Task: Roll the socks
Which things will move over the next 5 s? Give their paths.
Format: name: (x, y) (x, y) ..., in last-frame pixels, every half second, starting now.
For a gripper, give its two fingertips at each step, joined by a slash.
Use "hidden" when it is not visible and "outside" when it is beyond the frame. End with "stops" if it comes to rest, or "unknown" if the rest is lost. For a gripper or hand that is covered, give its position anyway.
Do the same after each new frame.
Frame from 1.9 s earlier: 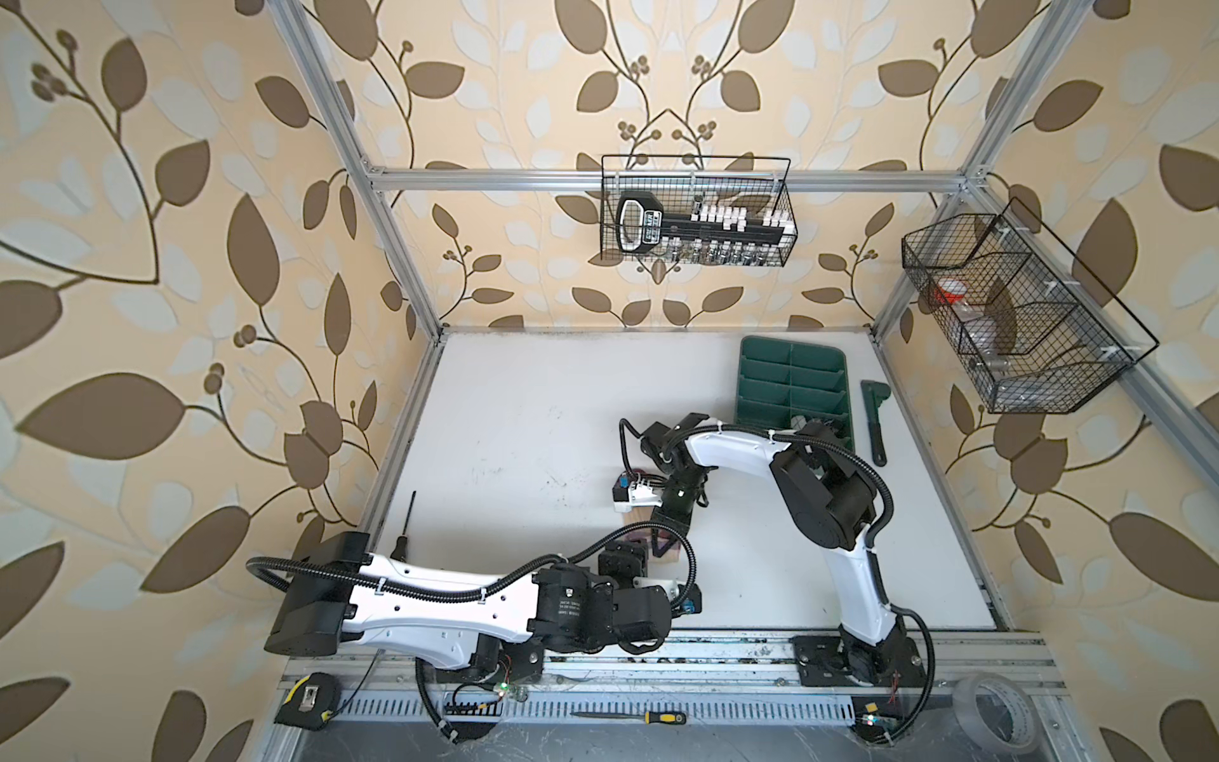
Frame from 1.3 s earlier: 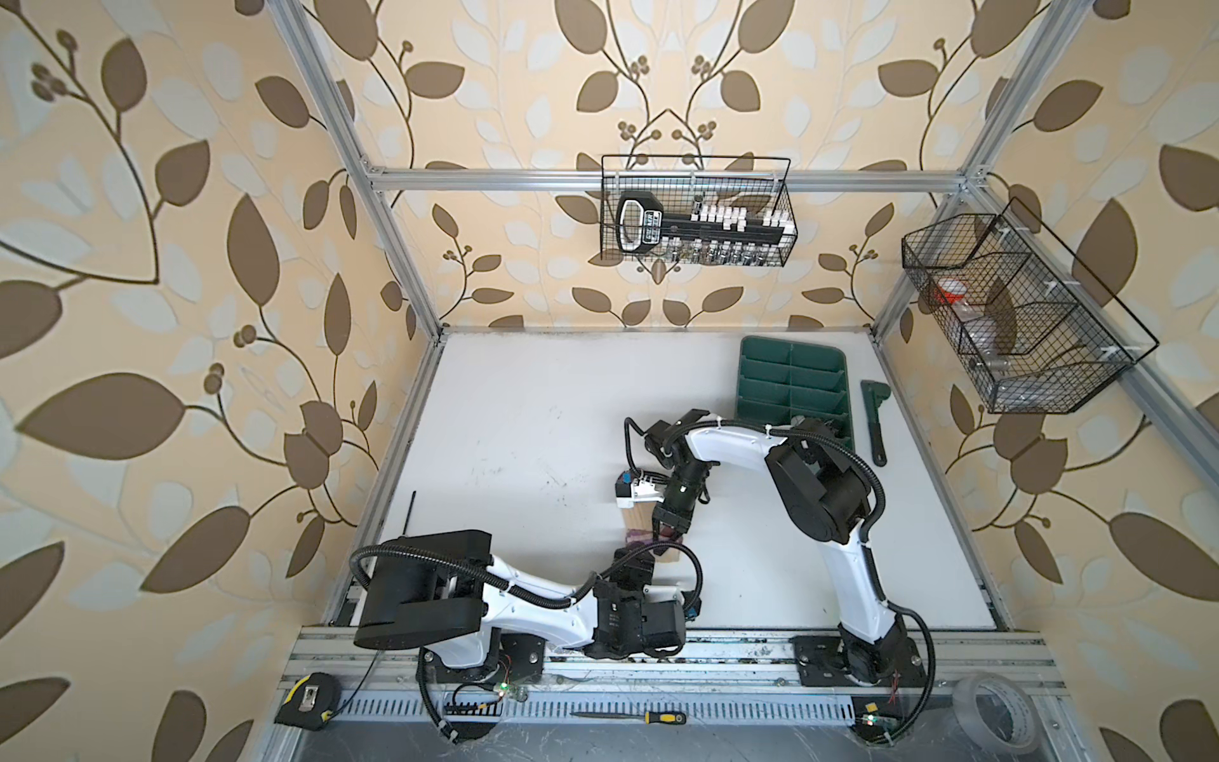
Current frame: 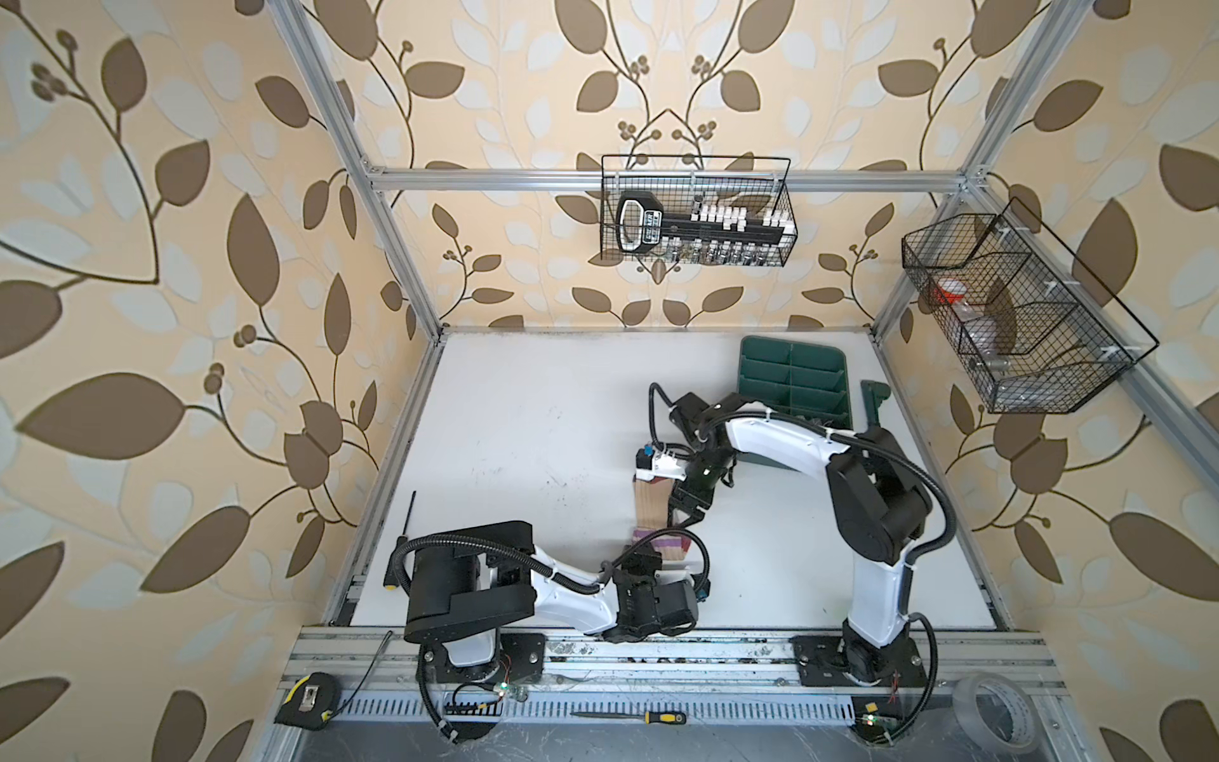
beige and maroon socks: (659, 520) (682, 539) (716, 552) (718, 552) (715, 552) (713, 551) (711, 548) (706, 544) (692, 544) stops
robot's left gripper: (646, 547)/(646, 552) (667, 576)/(666, 582) (692, 586)/(691, 591) (700, 579)/(701, 584) (701, 570)/(703, 573) (701, 569)/(704, 571) (702, 570)/(704, 572) (689, 553)/(698, 559) (631, 451)/(649, 475) (656, 538)/(651, 583) (669, 551)/(662, 588)
robot's right gripper: (671, 529)/(678, 507) (755, 414)/(789, 387) (789, 427)/(834, 403) (801, 453)/(844, 422) (765, 564)/(763, 518) (741, 590)/(725, 551) (724, 562)/(718, 536) (723, 560)/(722, 556) (712, 568)/(711, 565) (698, 569)/(698, 566) (697, 569)/(698, 566)

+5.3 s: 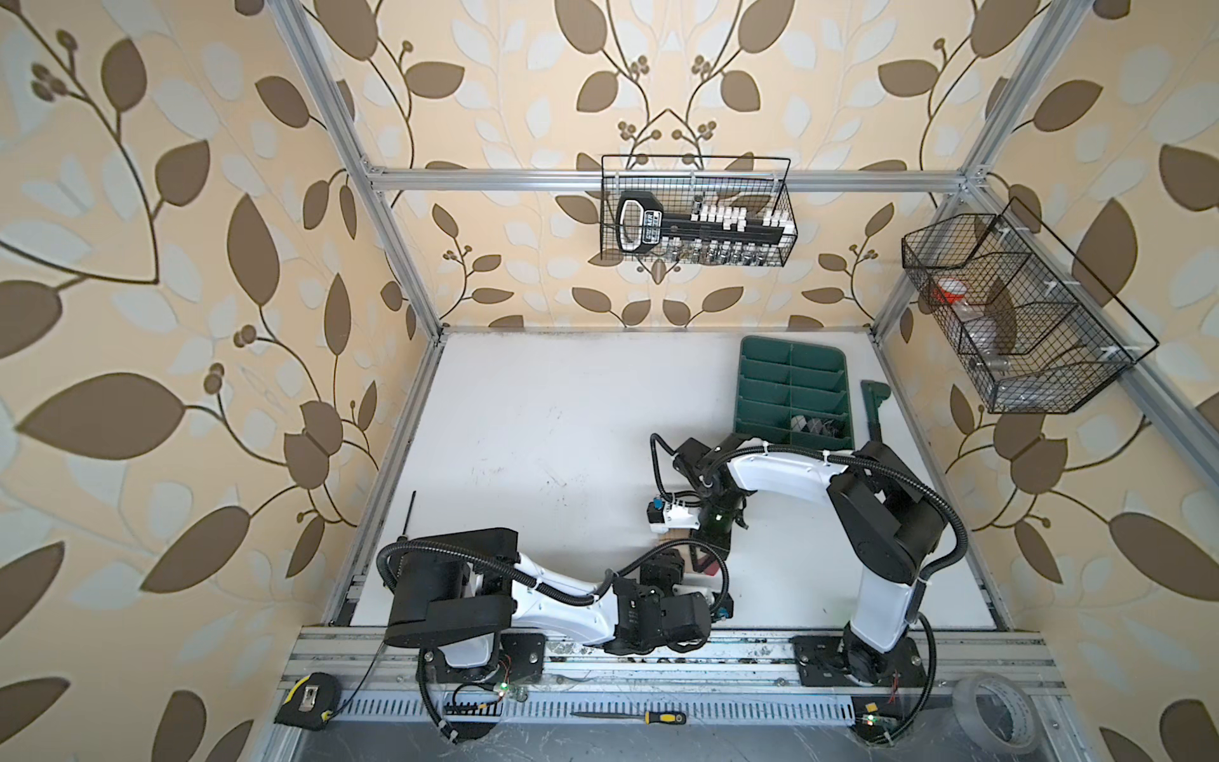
beige and maroon socks: (688, 545) (689, 543) (691, 535) (709, 541) (717, 542) (717, 542) (714, 543) (714, 543) (712, 545) (705, 547) (697, 541)
robot's left gripper: (673, 551)/(672, 581) (676, 551)/(676, 560) (684, 556)/(685, 565) (698, 561)/(699, 570) (710, 559)/(713, 565) (710, 560)/(713, 564) (710, 562)/(714, 566) (709, 562)/(715, 569) (691, 546)/(705, 557) (630, 480)/(653, 496) (596, 418)/(635, 465)
robot's right gripper: (697, 569)/(698, 566) (698, 568)/(698, 565) (714, 547)/(725, 514) (782, 421)/(835, 397) (787, 470)/(834, 428) (757, 587)/(756, 536) (725, 569)/(726, 528) (721, 571)/(720, 545) (717, 561)/(717, 555) (717, 562)/(717, 555) (705, 551)/(705, 546)

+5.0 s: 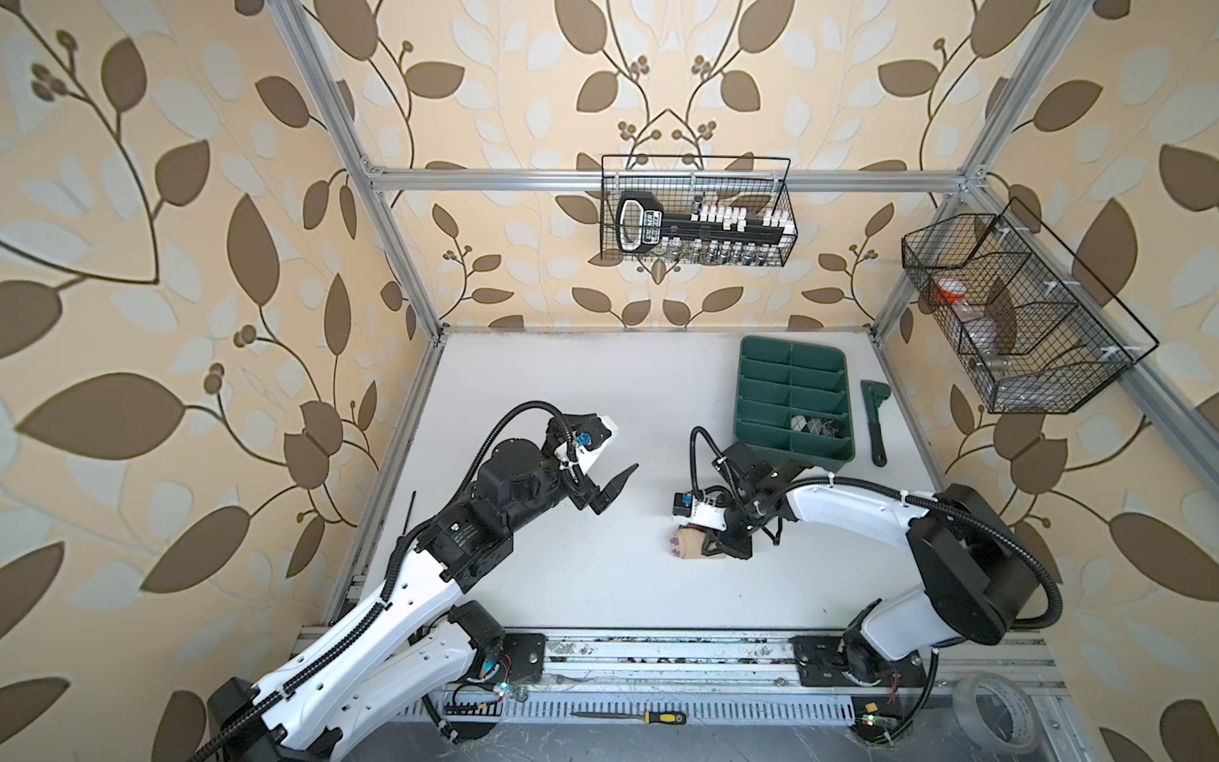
beige and maroon socks: (697, 541) (694, 535) (687, 535) (685, 535) (684, 536) (682, 537) (690, 542) (704, 551) (712, 553) stops
robot's left gripper: (596, 418)/(635, 465) (613, 441)/(634, 496) (651, 541)/(640, 588) (677, 532)/(674, 567) (682, 531)/(681, 552) (680, 534)/(680, 547) (686, 537)/(686, 547) (691, 553)/(690, 562) (694, 565)/(694, 574) (707, 562)/(709, 570) (711, 563)/(713, 570)
robot's right gripper: (705, 551)/(705, 546) (700, 547)/(701, 543) (694, 546)/(695, 543) (694, 546)/(695, 543) (694, 547)/(695, 544) (694, 547)/(695, 544) (700, 545)/(715, 516) (764, 437)/(807, 415) (797, 464)/(850, 438) (784, 561)/(802, 502) (765, 611)/(757, 560)

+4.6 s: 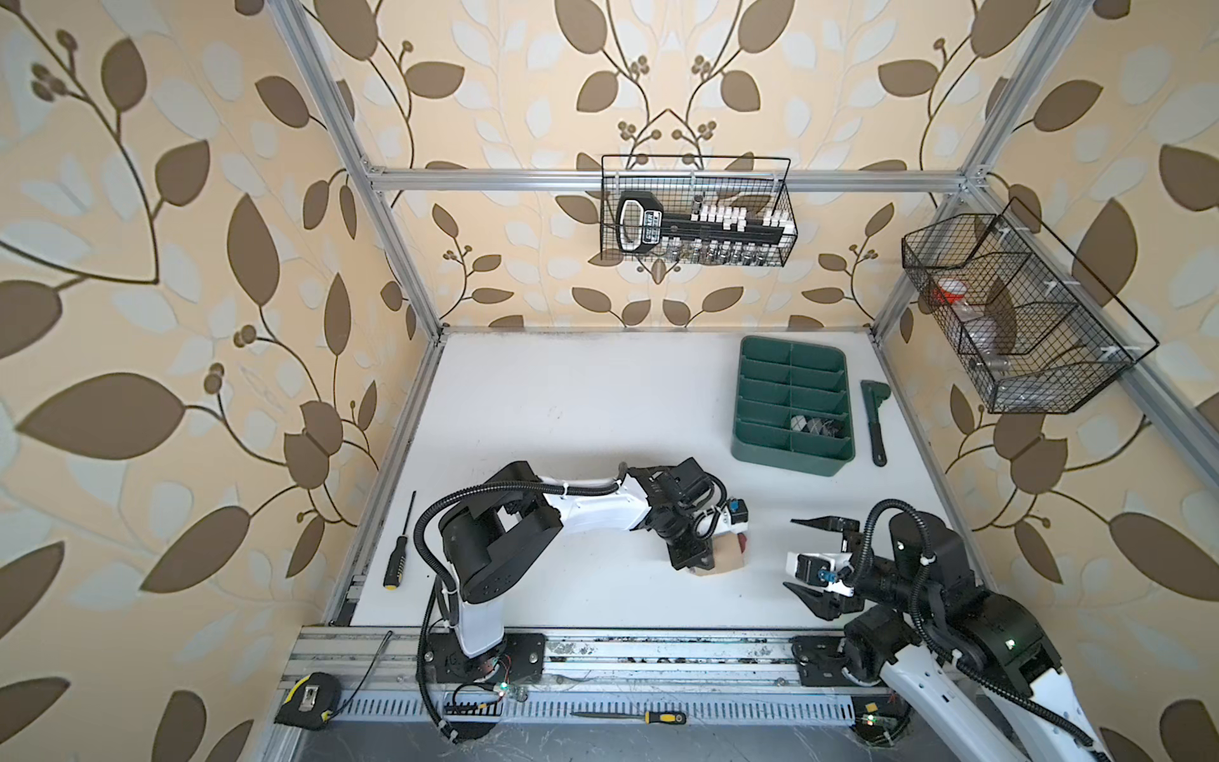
robot's left gripper: (708, 562)/(710, 569) (711, 564)/(713, 570) (711, 564)/(713, 571) (705, 561)/(709, 573) (668, 532)/(687, 570) (630, 471)/(648, 528) (669, 532)/(662, 590) (685, 529)/(686, 577) (700, 531)/(699, 572) (701, 534)/(700, 556) (700, 534)/(700, 552)
robot's right gripper: (785, 581)/(793, 522) (753, 622)/(739, 572) (729, 586)/(723, 546) (721, 567)/(720, 557) (713, 571)/(711, 561) (715, 559)/(715, 550) (712, 553)/(712, 546) (710, 552)/(711, 544) (705, 548)/(706, 541) (706, 548)/(707, 541) (711, 545)/(715, 520)

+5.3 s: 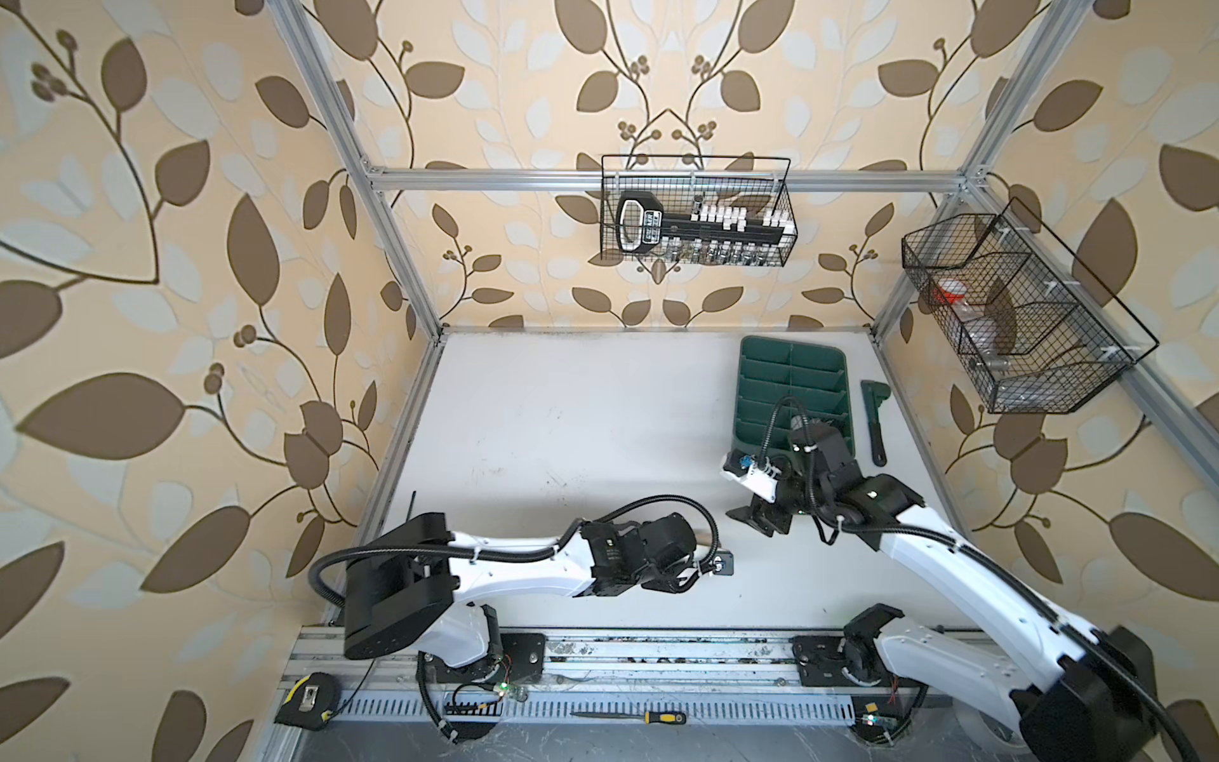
beige and maroon socks: (693, 545) (680, 529) (666, 514) (655, 501) (632, 480) (620, 465) (655, 474) (691, 490) (700, 493) (699, 488) (697, 484)
green divided tray: (792, 404) (792, 405) (791, 405) (789, 406) (753, 428) (724, 447) stops
robot's left gripper: (685, 540)/(685, 557) (657, 496)/(659, 511) (639, 497)/(642, 512) (635, 493)/(638, 507) (626, 484)/(630, 499) (581, 456)/(589, 470) (619, 447)/(625, 460) (680, 483)/(683, 496) (698, 473)/(701, 485) (689, 469)/(692, 480) (689, 463)/(692, 475)
robot's right gripper: (728, 514)/(739, 478) (767, 483)/(779, 459) (758, 453)/(763, 440) (750, 454)/(752, 447) (733, 462)/(733, 460) (686, 524)/(685, 514) (731, 474)/(748, 438) (817, 442)/(860, 419) (813, 447)/(855, 425) stops

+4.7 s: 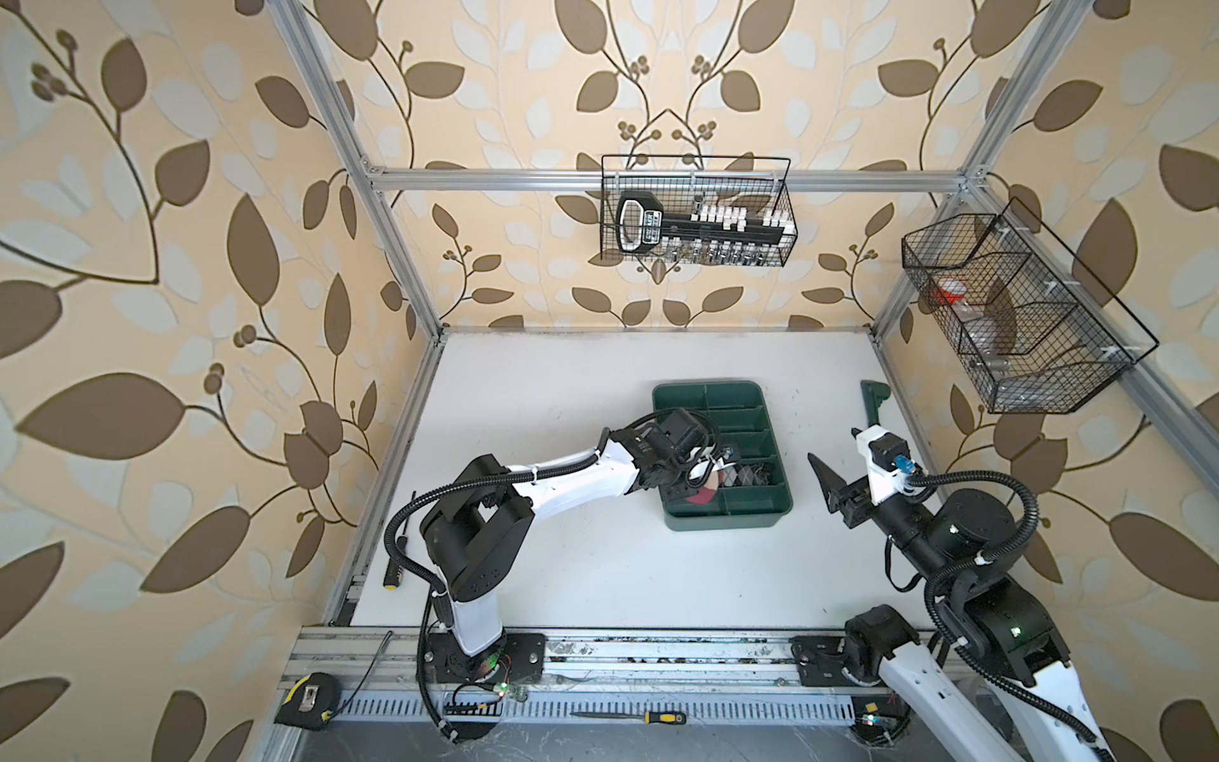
beige and maroon socks: (699, 486) (696, 483) (693, 480) hidden (693, 489) (686, 484) (668, 478) stops
green divided tray: (722, 453) (722, 453) (722, 455) (722, 460) (722, 463) (715, 459) (696, 454) stops
robot's left gripper: (688, 467)/(691, 478) (693, 456)/(696, 467) (689, 458)/(691, 469) (695, 480)/(697, 492) (693, 487)/(695, 498) (682, 480)/(683, 491) (662, 466)/(663, 489) (662, 456)/(662, 492) (570, 363)/(617, 396) (476, 425)/(528, 415) (462, 438)/(512, 424)
robot's right gripper: (810, 454)/(851, 432) (810, 455)/(850, 433) (814, 458)/(855, 436) (814, 461)/(855, 439) (819, 465)/(861, 444) (817, 468)/(859, 447) (821, 472)/(862, 451) (823, 473)/(864, 454) (786, 456)/(819, 454) (752, 443)/(780, 448) (746, 443)/(758, 445)

